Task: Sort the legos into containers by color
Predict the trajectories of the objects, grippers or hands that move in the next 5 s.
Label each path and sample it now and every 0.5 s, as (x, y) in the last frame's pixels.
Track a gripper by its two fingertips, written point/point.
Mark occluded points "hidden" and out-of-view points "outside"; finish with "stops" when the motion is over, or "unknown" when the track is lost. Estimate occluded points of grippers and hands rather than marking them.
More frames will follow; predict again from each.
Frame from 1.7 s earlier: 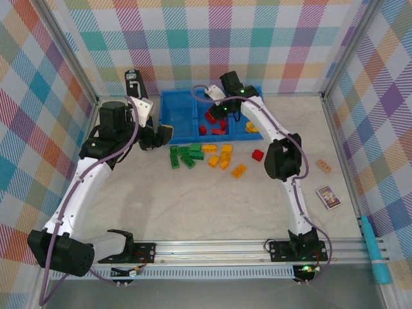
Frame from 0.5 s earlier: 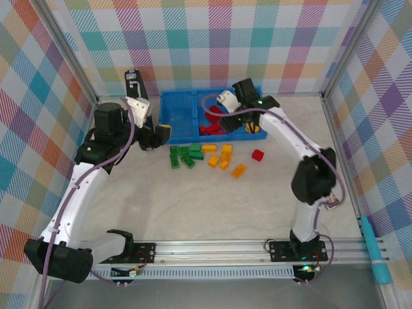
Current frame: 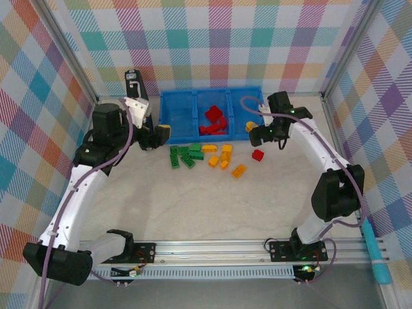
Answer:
red lego brick: (257, 155) (257, 155) (257, 155) (257, 155) (259, 154) hidden hidden hidden (204, 122) stops
robot's right gripper: (255, 141)/(275, 135) (253, 150)/(272, 152) (251, 154)/(266, 162) (252, 152)/(265, 161) (256, 153)/(263, 157) (258, 138)/(267, 140) (213, 93)/(221, 88) (205, 114)/(212, 109) (206, 118)/(216, 110) (215, 105)/(231, 100) (236, 150)/(254, 156)

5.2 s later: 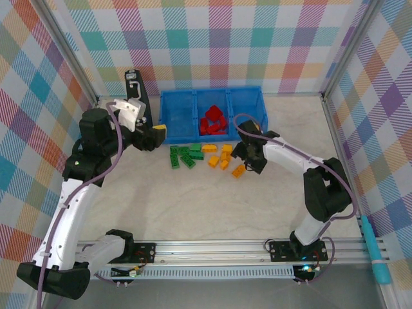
long yellow lego brick: (239, 171) (239, 171) (239, 171) (242, 169) (247, 160) hidden hidden hidden (252, 112) hidden (252, 113)
robot's right gripper: (238, 156)/(254, 167) (234, 159)/(247, 171) (234, 166)/(243, 175) (237, 170)/(243, 174) (251, 133)/(258, 134) (252, 109)/(259, 109) (246, 103)/(252, 103) (243, 108)/(256, 107) (247, 111)/(262, 112) (236, 135)/(248, 140) (221, 143)/(236, 146)

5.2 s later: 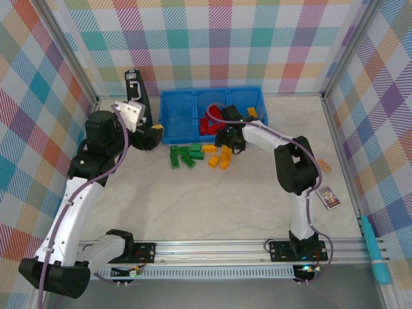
yellow lego brick: (227, 149) (227, 149) (227, 149) hidden hidden hidden hidden (239, 113) stops
robot's left gripper: (134, 115)/(159, 126) (135, 116)/(160, 126) (136, 116)/(161, 127) (137, 116)/(161, 127) (139, 117)/(163, 128) (143, 119)/(166, 130) (145, 120)/(167, 131) (144, 120)/(167, 131) (144, 118)/(167, 132) (141, 119)/(165, 134) (140, 118)/(164, 134)
robot's right gripper: (220, 144)/(235, 146) (219, 145)/(233, 146) (225, 150)/(235, 150) (237, 147)/(246, 147) (250, 103)/(259, 103) (246, 105)/(254, 105) (241, 111)/(252, 112) (244, 111)/(256, 112) (244, 136)/(256, 138) (236, 158)/(246, 165) (227, 151)/(237, 160)

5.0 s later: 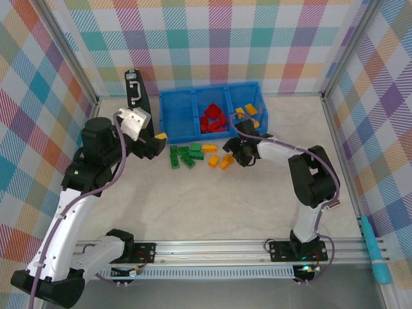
yellow lego brick: (228, 158) (228, 158) (226, 158) (225, 158) (234, 156) (218, 191) (210, 222) (210, 227) stops
robot's right gripper: (227, 150)/(237, 160) (223, 152)/(233, 160) (225, 155)/(233, 160) (223, 154)/(230, 157) (235, 153)/(241, 155) (254, 120)/(260, 122) (238, 138)/(249, 139) (223, 198)/(231, 185) (221, 229)/(222, 211) (209, 233)/(212, 215) (206, 232)/(209, 219)

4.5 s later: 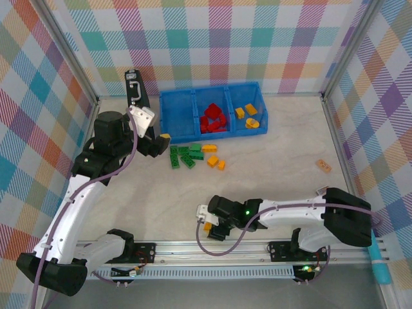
yellow lego brick: (210, 227) (210, 226) (211, 225) hidden hidden hidden hidden (241, 120) stops
robot's left gripper: (144, 120)/(167, 135) (142, 119)/(165, 135) (141, 115)/(165, 130) (141, 129)/(164, 132) (150, 156)/(171, 154) (157, 163)/(176, 162) (162, 164)/(180, 163) (167, 164)/(179, 163) (171, 164)/(177, 163) (175, 126)/(181, 126) (178, 117)/(184, 117)
robot's right gripper: (209, 233)/(212, 215) (206, 232)/(209, 219) (210, 229)/(212, 222) (235, 147)/(241, 142) (251, 105)/(257, 102) (245, 109)/(252, 106) (241, 111)/(252, 105) (240, 100)/(259, 90) (249, 99)/(272, 87) (253, 141)/(274, 132) (257, 154)/(277, 146)

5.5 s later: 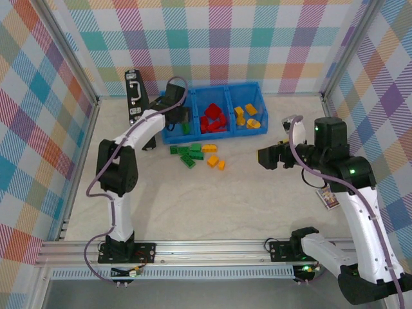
robot's left gripper: (174, 115)/(186, 115) (173, 146)/(186, 143) (181, 161)/(195, 157) (183, 169)/(196, 164) (184, 168)/(194, 165) (181, 164)/(187, 163) (177, 127)/(183, 125) (178, 121)/(186, 120) (173, 118)/(185, 117) (180, 140)/(193, 146) (186, 152)/(200, 156)
robot's right gripper: (258, 152)/(278, 144) (253, 152)/(273, 143) (249, 153)/(268, 144) (249, 156)/(268, 147) (249, 158)/(268, 150) (249, 159)/(268, 151) (248, 160)/(267, 151) (246, 154)/(265, 147) (245, 151)/(264, 143) stops

